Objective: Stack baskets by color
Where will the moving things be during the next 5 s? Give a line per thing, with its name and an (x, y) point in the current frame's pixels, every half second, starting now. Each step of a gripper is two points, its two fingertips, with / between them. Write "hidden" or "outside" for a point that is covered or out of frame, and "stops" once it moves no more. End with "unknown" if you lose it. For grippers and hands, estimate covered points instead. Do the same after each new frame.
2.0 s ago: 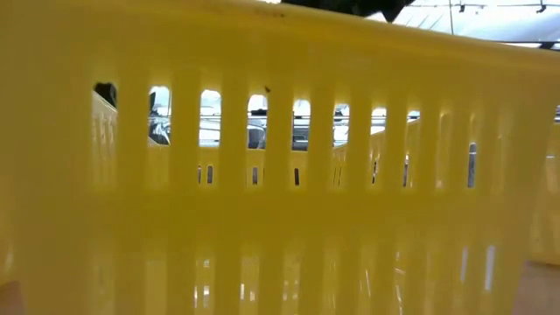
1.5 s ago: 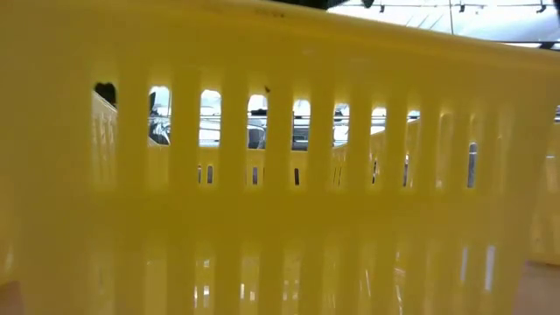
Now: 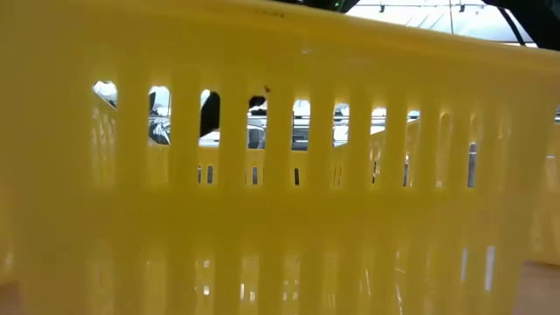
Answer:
clear plastic basket: (241, 162) (241, 162) (241, 136) (264, 89) (319, 62) (390, 59) (436, 66) (462, 73) (488, 80) (501, 96) (505, 117)
right gripper: (193, 140)/(232, 138) (195, 156)/(213, 155) (192, 125)/(200, 125) (212, 73)/(219, 74) (271, 36)/(278, 37) (365, 11)/(372, 12) (430, 9)/(437, 9) (464, 20)/(471, 21) (498, 32)/(505, 34) (491, 47)/(499, 49) (455, 65)/(466, 68)

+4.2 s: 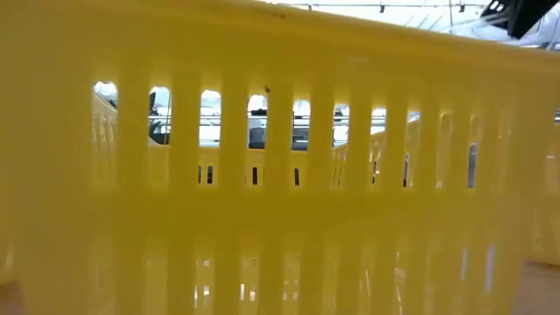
yellow slotted basket: (0, 201) (0, 201) (0, 201) (0, 201) (0, 201) (0, 201) (0, 201) (0, 201) (2, 184) (29, 133) (89, 51)
clear plastic basket: (499, 83) (503, 104) (507, 126) (509, 138) stops
left gripper: (83, 79)/(74, 79) (83, 79)/(74, 79) (83, 79)/(74, 79) (83, 79)/(74, 79) (83, 80)/(73, 80) (84, 89)/(63, 89) (87, 117)/(51, 117) (99, 143)/(74, 143) (109, 142)/(96, 142) (123, 103)/(115, 103) (148, 33)/(139, 33)
right gripper: (512, 37)/(519, 38) (477, 55)/(486, 57) (441, 72)/(453, 75) (399, 77)/(416, 79) (363, 59)/(378, 62) (351, 49)/(364, 54) (376, 56)/(389, 59) (366, 45)/(377, 48) (361, 39)/(371, 42) (364, 35)/(374, 37) (367, 22)/(376, 26)

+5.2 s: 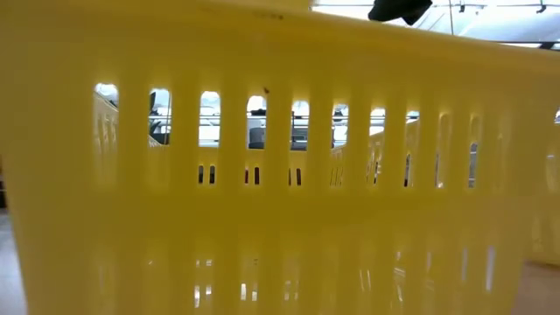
yellow slotted basket: (280, 175) (242, 177) (204, 179) (185, 179) (170, 179) (162, 181) (185, 188) stops
yellow slotted basket: (114, 18) (150, 77) (185, 137) (182, 153) (168, 158) (162, 165) (185, 179) stops
yellow slotted basket: (556, 194) (556, 194) (556, 194) (556, 194) (556, 194) (556, 194) (556, 194) (556, 194) (556, 194) (555, 194) (499, 193)
left gripper: (157, 4)/(149, 4) (179, 58)/(171, 58) (201, 112)/(193, 112) (203, 133)/(193, 133) (200, 147)/(188, 147) (200, 161)/(186, 161) (214, 179)/(197, 179) (219, 125)/(206, 133) (193, 76)/(183, 80) (184, 47)/(178, 50) (187, 44)/(181, 48)
right gripper: (368, 18)/(376, 21) (368, 19)/(376, 23) (368, 21)/(376, 25) (372, 27)/(379, 32) (376, 33)/(384, 39) (378, 38)/(386, 45) (375, 34)/(385, 42) (431, 87)/(460, 66) (470, 134)/(514, 125) (484, 171)/(529, 170) (445, 171)/(476, 172)

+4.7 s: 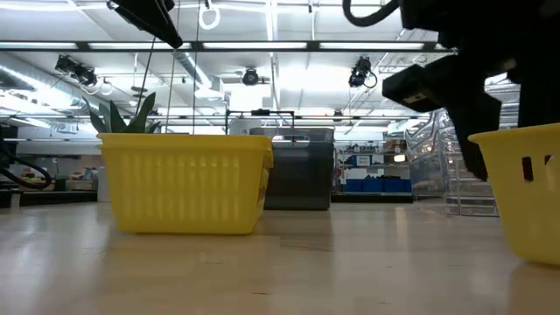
yellow slotted basket: (185, 188) (185, 188) (185, 188) (181, 188) (176, 188) (171, 187) (158, 187) (155, 187) (155, 187) (155, 187) (150, 187)
yellow slotted basket: (185, 179) (185, 179) (185, 179) (180, 179) (175, 179) (171, 179) (158, 179) (155, 179) (155, 179) (155, 179) (149, 179)
yellow slotted basket: (555, 194) (462, 193) (368, 191) (364, 190) (359, 190) (354, 189) (333, 188) (329, 187) (329, 187) (329, 187) (323, 184)
left gripper: (182, 45)/(176, 48) (190, 44)/(184, 48) (198, 44)/(193, 47) (192, 47)/(186, 51) (185, 51)/(179, 55) (179, 54)/(172, 59) (187, 64)/(177, 68) (224, 87)/(209, 91) (269, 113)/(247, 118) (313, 140)/(284, 144) (301, 164)/(282, 162)
right gripper: (486, 181)/(528, 182) (417, 164)/(441, 165) (349, 147)/(353, 149) (373, 156)/(380, 158) (396, 166)/(407, 167) (420, 175)/(434, 177) (424, 171)/(444, 173) (412, 139)/(429, 141) (396, 99)/(407, 101) (381, 60)/(386, 62) (382, 58)/(387, 61)

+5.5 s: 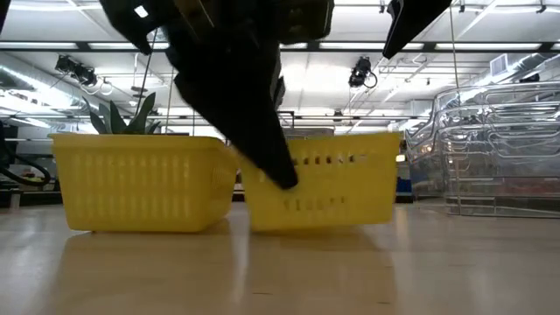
yellow slotted basket: (317, 180) (258, 89) (206, 47) (164, 76) (153, 84) (146, 104) (147, 133) (146, 149) (152, 171) stops
left gripper: (289, 188)/(280, 179) outside outside (133, 73)/(137, 66) (118, 77)/(123, 70) (109, 94)/(114, 87) (110, 116)/(120, 109) (109, 115)/(131, 109) (112, 72)/(136, 72) (114, 64)/(137, 66) (141, 57)/(154, 56)
right gripper: (383, 56)/(388, 60) (387, 48)/(392, 51) (387, 42)/(393, 45) (385, 39)/(390, 43) (384, 39)/(389, 42) (383, 38)/(388, 42) (382, 38)/(388, 41) (382, 38)/(388, 41) (388, 45)/(393, 49) (409, 46)/(417, 51) (418, 21)/(424, 23)

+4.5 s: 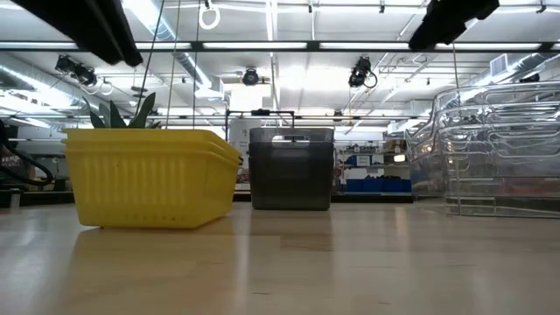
left gripper: (114, 64)/(137, 66) (141, 57)/(154, 56) (167, 50)/(171, 46) (164, 47)/(168, 42) (162, 67)/(165, 61) (162, 80)/(165, 75) (149, 68)/(152, 63) (139, 62)/(141, 57) stops
right gripper: (409, 46)/(417, 51) (418, 21)/(424, 23) (427, 1)/(431, 3) (433, 16)/(434, 22) (440, 32)/(439, 39) (439, 40)/(440, 49) (439, 40)/(438, 48) (434, 53)/(432, 61) (431, 62)/(430, 74) stops

